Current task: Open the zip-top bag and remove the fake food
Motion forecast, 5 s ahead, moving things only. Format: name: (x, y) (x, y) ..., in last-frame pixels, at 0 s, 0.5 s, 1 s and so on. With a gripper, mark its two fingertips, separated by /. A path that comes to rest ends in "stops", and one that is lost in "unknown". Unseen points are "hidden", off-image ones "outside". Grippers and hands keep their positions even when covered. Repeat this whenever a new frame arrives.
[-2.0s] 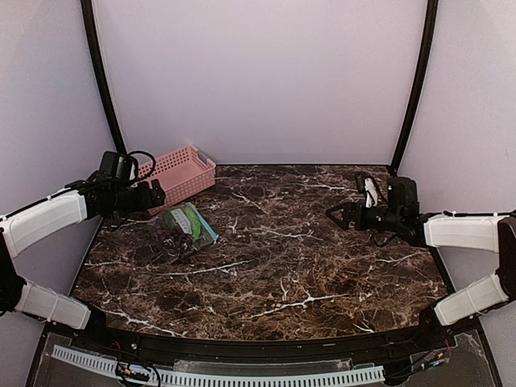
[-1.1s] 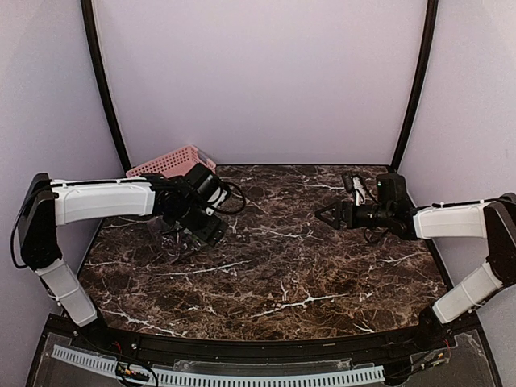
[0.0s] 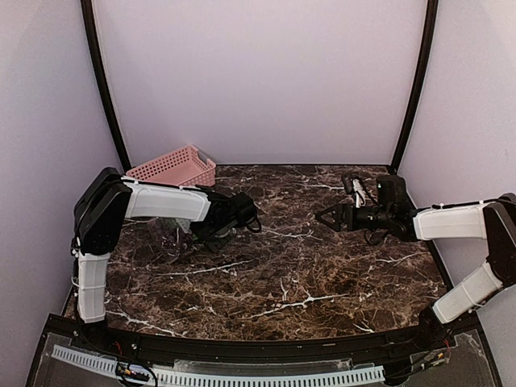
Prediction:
clear zip-top bag with blue zipper: (181, 232) (182, 232) (204, 238) (242, 255) (244, 264) (248, 268) stops
light green toy cucumber: (194, 225) (196, 224) hidden (256, 244) (248, 253) (252, 264) (252, 264) (252, 264) (252, 264) (253, 261) (256, 256)
green toy bell pepper: (175, 220) (177, 220) (209, 228) (253, 257) (255, 268) (255, 278) (255, 278) (255, 278) (255, 278) (256, 277) (263, 273)
dark red toy grapes: (171, 241) (172, 240) (195, 248) (228, 268) (230, 278) (228, 278) (228, 278) (228, 278) (228, 278) (230, 278) (236, 277)
robot's left gripper: (200, 230)/(210, 241) (207, 229)/(207, 229) (222, 214)/(222, 214) (226, 224)/(227, 224) (223, 250)/(223, 251) (222, 248)/(222, 248) (221, 248)/(221, 248) (221, 248)/(221, 249) (221, 248)/(221, 249) (221, 248)/(221, 249) (220, 228)/(224, 251)
robot's right gripper: (316, 217)/(333, 215) (316, 218)/(332, 215) (317, 212)/(329, 205) (317, 217)/(323, 204) (306, 236)/(307, 223) (290, 242)/(286, 230) (301, 248)/(296, 233) (293, 270)/(290, 259) (290, 274)/(289, 268) (289, 271)/(289, 268) (291, 259)/(291, 258)

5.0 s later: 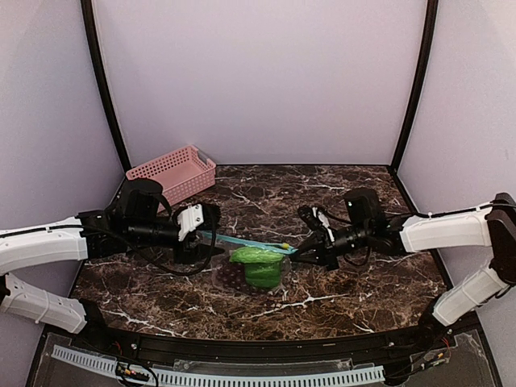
clear zip-top bag with blue zipper: (249, 264) (249, 267) (246, 268) (246, 268) (246, 268) (246, 268) (246, 268) (249, 268) (253, 267) (267, 257) (259, 259)
light green toy cucumber: (256, 256) (252, 259) (252, 261) (252, 261) (250, 261) (248, 262) (245, 260) (247, 261) (251, 259) (267, 245) (259, 247)
green toy bell pepper: (263, 273) (261, 274) (261, 275) (261, 275) (260, 275) (258, 274) (257, 273) (259, 274) (263, 271) (279, 263) (268, 267)
dark red toy grapes: (236, 277) (235, 278) (235, 278) (235, 278) (234, 279) (234, 279) (233, 280) (235, 281) (238, 280) (254, 271) (247, 273)
robot's left gripper: (220, 228)/(224, 251) (262, 230)/(261, 251) (282, 243)/(281, 258) (284, 248)/(283, 259) (284, 250)/(284, 252) (273, 251)/(273, 253) (250, 247)/(250, 249) (231, 249)/(231, 251) (224, 249)/(224, 251) (201, 248)/(202, 255) (210, 219)/(215, 246)
robot's right gripper: (291, 259)/(291, 258) (286, 259)/(286, 258) (288, 261)/(288, 261) (288, 261)/(288, 261) (288, 260)/(288, 260) (286, 259)/(286, 258) (288, 252)/(288, 251) (292, 252)/(292, 252) (294, 248)/(295, 248) (313, 243)/(313, 242) (300, 251)/(300, 251)

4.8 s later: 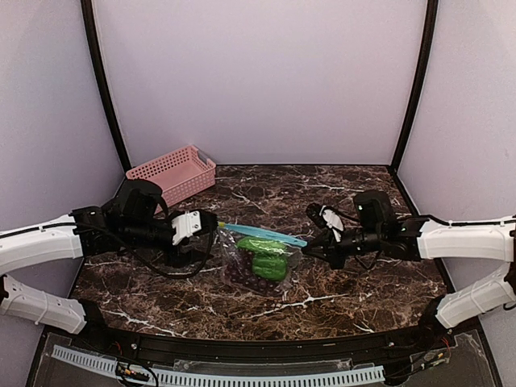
clear zip-top bag with blue zipper: (260, 259) (257, 260) (256, 261) (256, 262) (256, 263) (254, 265) (253, 268) (253, 268) (253, 268) (255, 263) (266, 238)
light green toy cucumber: (262, 246) (256, 249) (256, 251) (257, 252) (258, 254) (254, 256) (250, 258) (250, 259) (250, 259) (253, 254) (266, 231)
green toy bell pepper: (269, 266) (266, 269) (264, 272) (264, 273) (264, 274) (263, 277) (262, 281) (262, 282) (262, 282) (264, 276) (278, 242)
dark red toy grapes: (249, 273) (245, 273) (244, 274) (244, 274) (243, 275) hidden hidden hidden hidden hidden (257, 239)
robot's left gripper: (209, 233)/(212, 257) (217, 214)/(221, 237) (228, 220)/(229, 240) (243, 229)/(241, 250) (252, 254)/(252, 256) (243, 258)/(243, 258) (245, 268)/(245, 268) (244, 268)/(244, 269) (244, 270)/(244, 270) (244, 265)/(244, 266) (249, 250)/(249, 252)
robot's right gripper: (303, 251)/(304, 250) (295, 252)/(295, 251) (290, 261)/(290, 260) (290, 261)/(290, 260) (290, 261)/(290, 260) (288, 268)/(296, 237) (262, 224)/(275, 201) (249, 241)/(257, 226) (250, 250)/(253, 243) (255, 240)/(256, 239) (272, 210)/(272, 210)

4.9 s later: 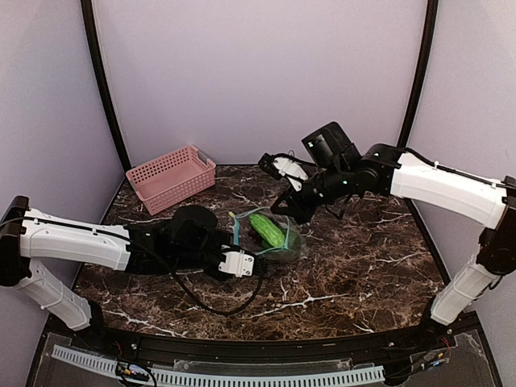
clear zip-top bag with blue zipper: (266, 237) (262, 245) (260, 251) stops
light green toy cucumber: (267, 230) (259, 241) (253, 251) (254, 253) (256, 254) hidden (258, 251) (260, 236) (228, 181) (175, 147) (155, 161)
green toy bell pepper: (278, 241) (274, 252) (272, 260) (272, 260) (274, 260) (275, 260) (273, 258) (269, 257) stops
dark red toy grapes: (257, 239) hidden hidden hidden hidden hidden hidden (249, 247) stops
robot's left gripper: (249, 252)/(249, 254) (242, 260)/(242, 264) (236, 243)/(236, 264) (250, 240)/(248, 251) (259, 249)/(253, 266) (262, 252)/(255, 269) (260, 248)/(256, 262) (264, 231)/(264, 246) (229, 166)/(235, 178) (164, 124)/(174, 124) (153, 167)/(161, 165)
robot's right gripper: (273, 211)/(273, 211) (262, 230)/(263, 230) (256, 231)/(256, 231) (259, 235)/(259, 235) (259, 235)/(259, 235) (259, 235)/(259, 235) (260, 236)/(261, 236) (266, 232)/(266, 231) stops

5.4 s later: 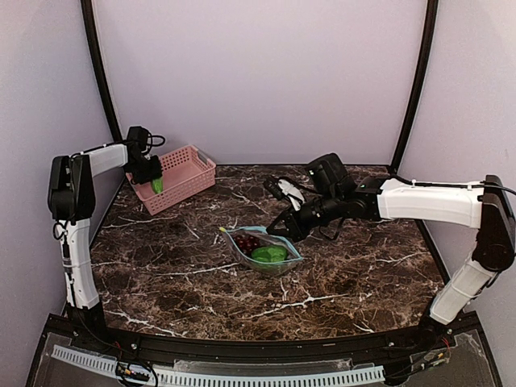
light green toy cucumber: (156, 181) (153, 190) (151, 192) hidden hidden hidden (151, 192) stops
green toy bell pepper: (269, 256) (269, 256) (269, 256) (269, 255) (269, 254) (269, 254) (267, 256) (264, 261) (263, 261) (261, 252) (262, 237)
dark red toy grapes: (251, 245) (251, 245) (251, 245) (251, 244) (252, 244) hidden hidden hidden hidden hidden (262, 244)
robot's left gripper: (151, 179)/(160, 175) (147, 175)/(162, 169) (144, 143)/(168, 137) (197, 152)/(212, 174) (245, 210)/(244, 231) (264, 234)/(260, 247) (272, 243)/(265, 262) (275, 244)/(263, 273) (274, 248)/(267, 270) (263, 237)/(260, 259) (252, 227)/(251, 249)

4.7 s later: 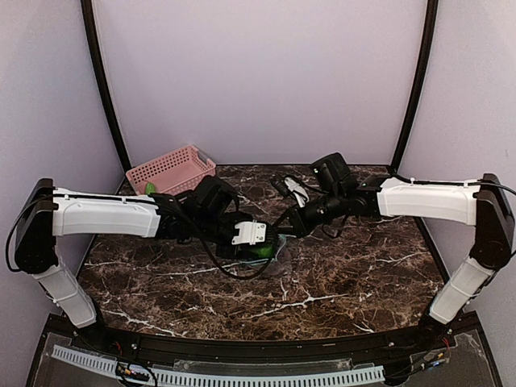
green toy bell pepper: (260, 247) (264, 229) (239, 168) (174, 132) (169, 156) (169, 174) (169, 178) (169, 178) hidden hidden hidden
robot's left gripper: (258, 232)/(256, 254) (253, 221)/(254, 244) (231, 163)/(240, 178) (160, 134)/(175, 134) (161, 157)/(174, 156) (158, 177)/(174, 176) (155, 162)/(176, 160) (183, 146)/(199, 159) (226, 190)/(228, 210) (250, 226)/(249, 236) (255, 234)/(254, 240)
robot's right gripper: (273, 229)/(274, 229) (277, 228)/(277, 227) (277, 228)/(277, 228) (277, 229)/(277, 229) (276, 229)/(277, 229) (276, 230)/(276, 229) (273, 228)/(273, 228) (265, 223)/(265, 223) (262, 228)/(263, 228) stops

